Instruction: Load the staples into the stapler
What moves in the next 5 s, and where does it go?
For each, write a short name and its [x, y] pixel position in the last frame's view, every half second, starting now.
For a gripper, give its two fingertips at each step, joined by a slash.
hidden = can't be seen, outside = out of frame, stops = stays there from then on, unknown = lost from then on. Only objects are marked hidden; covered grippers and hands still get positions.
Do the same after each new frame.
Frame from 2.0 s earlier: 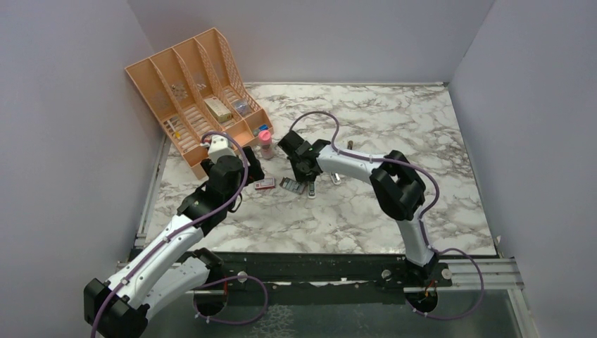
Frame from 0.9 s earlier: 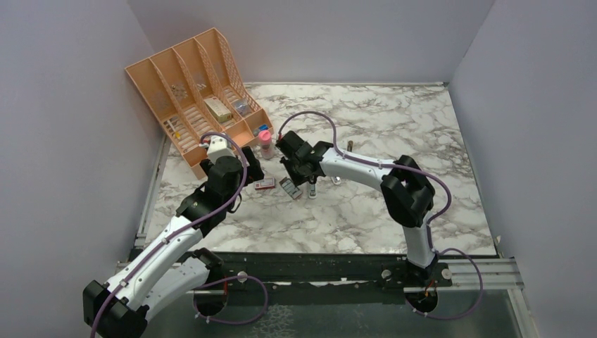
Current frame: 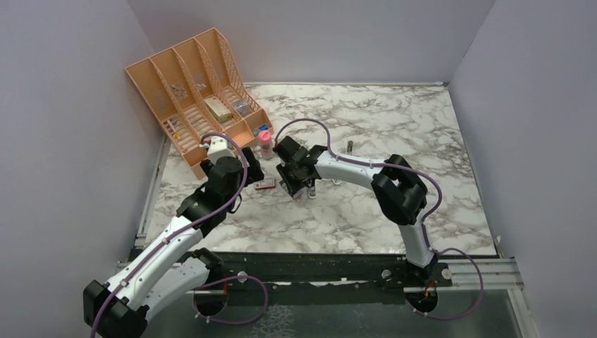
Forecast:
robot's right gripper: [290, 192]/[295, 189] [290, 192]/[294, 190] [291, 186]/[294, 184] [309, 195]/[314, 192] [322, 208]/[327, 205] [317, 203]/[329, 198] [322, 204]/[330, 201] [326, 207]/[334, 205] stops

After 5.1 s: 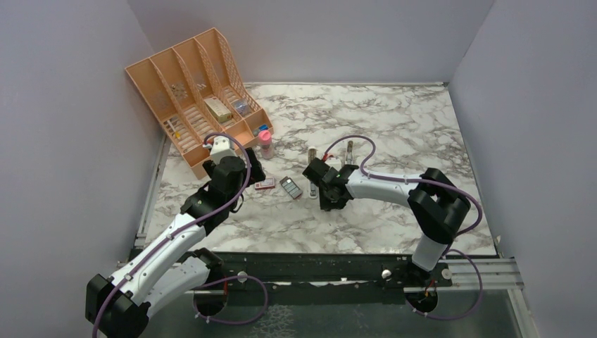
robot's right gripper: [326, 206]/[331, 206] [326, 205]/[332, 205] [327, 204]/[330, 204] [332, 173]/[335, 173] [332, 161]/[335, 161] [334, 171]/[336, 170] stops

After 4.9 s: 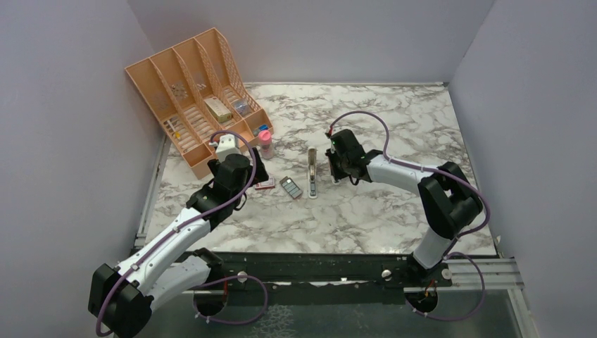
robot's right gripper: [334, 172]/[336, 171] [333, 171]/[336, 171] [333, 171]/[336, 170] [333, 171]/[336, 170] [333, 171]/[336, 171] [333, 173]/[336, 172] [334, 174]/[337, 173] [332, 175]/[340, 173] [321, 162]/[330, 159] [292, 174]/[297, 172] [284, 183]/[289, 180]

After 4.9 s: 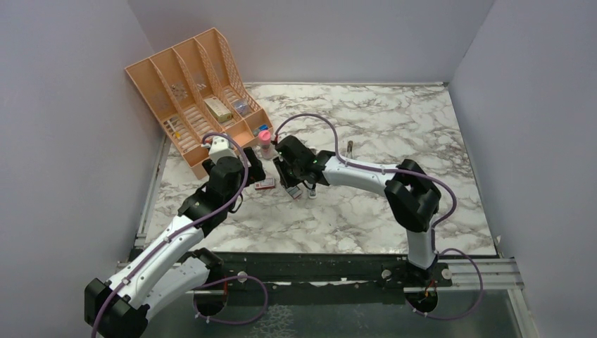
robot's right gripper: [283, 181]/[288, 179] [286, 184]/[292, 181] [287, 182]/[290, 180] [286, 181]/[289, 180] [284, 182]/[290, 179] [285, 181]/[289, 180] [286, 180]/[289, 178] [288, 178]/[291, 177] [315, 195]/[318, 193] [329, 211]/[333, 209] [328, 212]/[333, 210]

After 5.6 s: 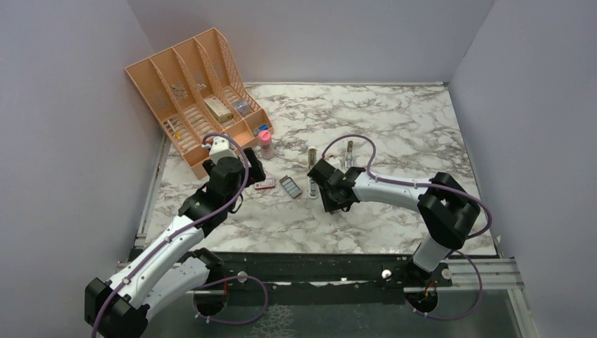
robot's right gripper: [329, 207]/[338, 205] [329, 208]/[337, 206] [330, 215]/[341, 212] [331, 217]/[340, 215] [331, 215]/[338, 213] [330, 214]/[336, 213] [330, 214]/[334, 213] [332, 205]/[336, 204] [342, 163]/[346, 163] [345, 157]/[349, 157] [348, 155]/[352, 154]

